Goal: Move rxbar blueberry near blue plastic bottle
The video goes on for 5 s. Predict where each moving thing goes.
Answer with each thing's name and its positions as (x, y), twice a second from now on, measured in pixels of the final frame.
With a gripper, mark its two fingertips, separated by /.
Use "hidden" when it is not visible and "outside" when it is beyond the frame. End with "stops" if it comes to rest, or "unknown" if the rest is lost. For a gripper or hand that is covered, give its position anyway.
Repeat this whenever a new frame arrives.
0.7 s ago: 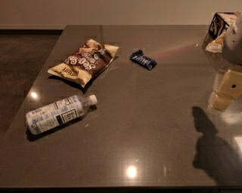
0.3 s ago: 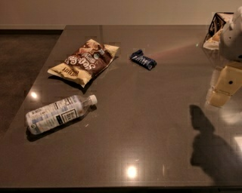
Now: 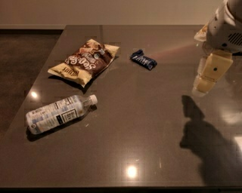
dark blue rxbar blueberry bar: (144, 60) (144, 60) (144, 60) (144, 60) (144, 60) (143, 60) (143, 61) (143, 61) (142, 65) (139, 71) (138, 74)
robot gripper: (196, 95)/(194, 86) (171, 73)/(170, 64) (150, 64)/(154, 55) (137, 64)/(145, 55) (133, 70)/(144, 57) (136, 68)/(144, 58) (139, 66)/(144, 58) (142, 63)/(144, 58) (142, 65)/(142, 61) (140, 70)/(139, 67) (140, 72)/(138, 69)

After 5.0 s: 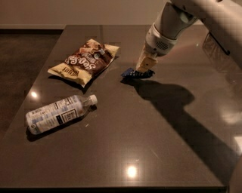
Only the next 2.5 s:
dark blue rxbar blueberry bar: (138, 74) (135, 78) (131, 88) (124, 100) (111, 111) (97, 116)
robot gripper: (140, 72)/(138, 69) (138, 76)/(135, 73) (134, 86)/(131, 82) (127, 98)/(123, 95) (114, 109)/(110, 106) (100, 116)/(96, 113)

